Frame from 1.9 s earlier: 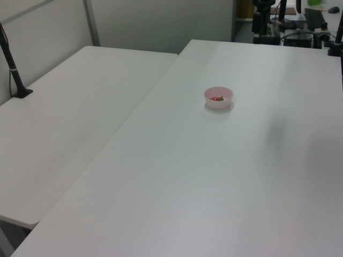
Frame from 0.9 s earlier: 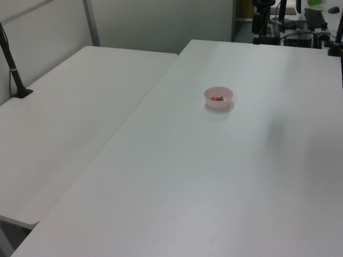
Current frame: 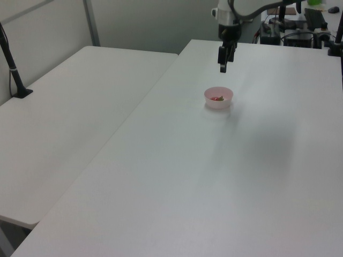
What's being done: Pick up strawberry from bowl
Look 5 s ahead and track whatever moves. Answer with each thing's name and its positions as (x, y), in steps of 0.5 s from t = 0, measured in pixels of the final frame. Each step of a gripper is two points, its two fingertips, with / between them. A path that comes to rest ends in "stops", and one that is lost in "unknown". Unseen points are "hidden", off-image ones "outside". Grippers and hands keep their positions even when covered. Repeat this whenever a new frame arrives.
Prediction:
gripper: (230, 62)/(223, 73) (224, 75)/(215, 85) (223, 82)/(214, 91) (221, 89)/(213, 98) (219, 95)/(212, 104) (219, 99)/(214, 105) (218, 98)/(213, 104) (215, 82)/(210, 88) (218, 89)/(214, 95) (221, 96)/(217, 104) (221, 100)/(218, 107)

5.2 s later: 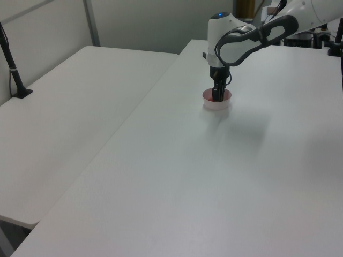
red strawberry: (215, 101) (215, 100) (215, 101) (215, 101) (215, 102) (215, 102) (215, 101) (211, 91) (214, 78) (226, 75) (234, 78)
gripper: (221, 100)/(218, 106) (218, 97)/(216, 103) (215, 88)/(212, 92) (218, 89)/(213, 98) (220, 95)/(215, 106) (221, 101)/(218, 108) (220, 102)/(218, 107) (215, 93)/(213, 98) (215, 81)/(213, 85) (235, 73)/(233, 77) (239, 80)/(237, 84)

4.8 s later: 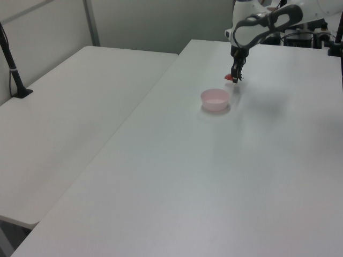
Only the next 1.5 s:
gripper: (238, 78)/(235, 83) (241, 78)/(239, 83) (244, 58)/(238, 68) (253, 37)/(247, 47)

